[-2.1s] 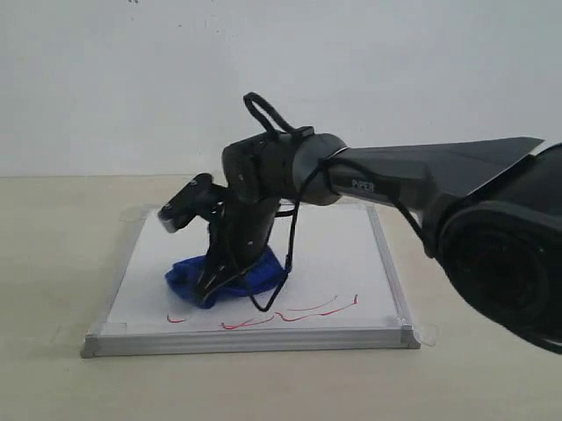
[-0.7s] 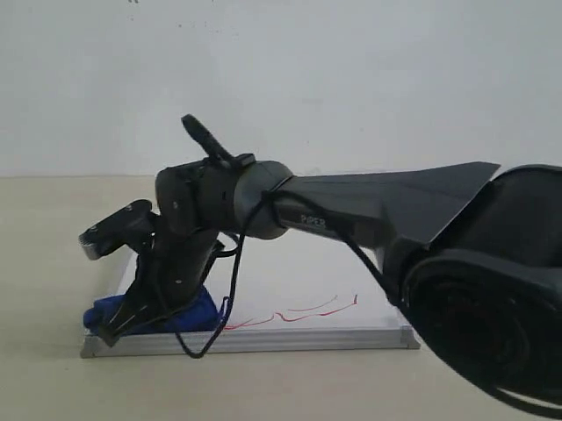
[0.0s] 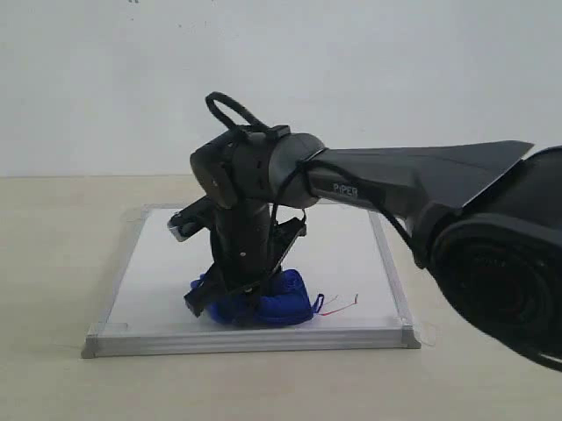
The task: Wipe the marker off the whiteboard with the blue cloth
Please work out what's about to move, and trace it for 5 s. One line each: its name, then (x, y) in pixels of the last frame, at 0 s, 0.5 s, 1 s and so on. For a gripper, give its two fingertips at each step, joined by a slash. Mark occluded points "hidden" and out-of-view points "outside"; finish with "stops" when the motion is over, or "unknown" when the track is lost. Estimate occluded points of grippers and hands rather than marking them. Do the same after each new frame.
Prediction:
blue cloth: (253, 298) (227, 308) (217, 310) (257, 307) (355, 300) (305, 305) (298, 300) (355, 289) (286, 303) (300, 302) (398, 290)
robot's right gripper: (251, 311)/(258, 305) (217, 329)/(223, 324) (205, 338)/(212, 332) (276, 335)/(282, 330) (383, 318)/(390, 315) (307, 321)/(314, 317) (276, 312)/(282, 308) (401, 290)/(408, 286) (290, 319)/(296, 314) (264, 321)/(271, 316) (395, 299)/(401, 295)

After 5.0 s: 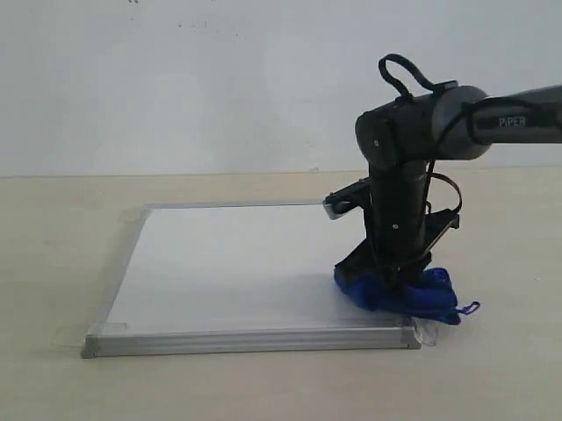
blue cloth: (398, 290) (412, 213) (441, 257) (455, 254) (437, 257) (414, 245) (419, 249) (423, 252) (409, 255) (409, 263) (427, 276)
robot's right gripper: (395, 299)/(401, 295) (405, 217)/(412, 212) (458, 239)/(455, 230) (481, 215)/(474, 208) (439, 239)/(433, 232) (426, 225)/(421, 217) (430, 226)/(424, 218) (429, 225)/(424, 218) (425, 226)/(420, 219) (395, 234)/(393, 226) (506, 230)/(499, 225)

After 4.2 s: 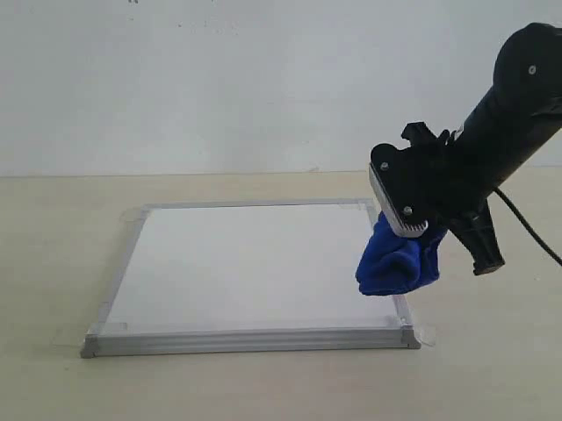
blue cloth: (399, 255) (417, 268) (434, 281) (448, 289) (442, 279) (432, 271) (424, 270) (426, 271) stops
robot's right gripper: (409, 234)/(405, 226) (435, 233)/(431, 225) (465, 256)/(458, 249) (441, 270)/(435, 264) (436, 257)/(429, 251) (431, 258)/(425, 253) (423, 258)/(411, 247) (441, 256)/(414, 229) (461, 214)/(460, 212) (449, 203)/(449, 203) (445, 244)/(445, 243)

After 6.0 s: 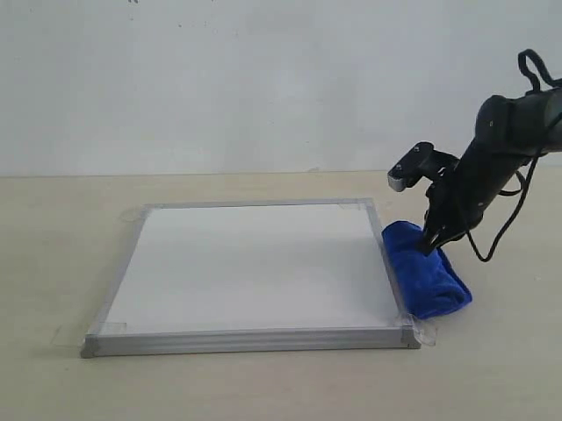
robot's right gripper: (427, 245)/(427, 245) (523, 165)/(523, 165) outside outside outside outside outside outside outside outside outside

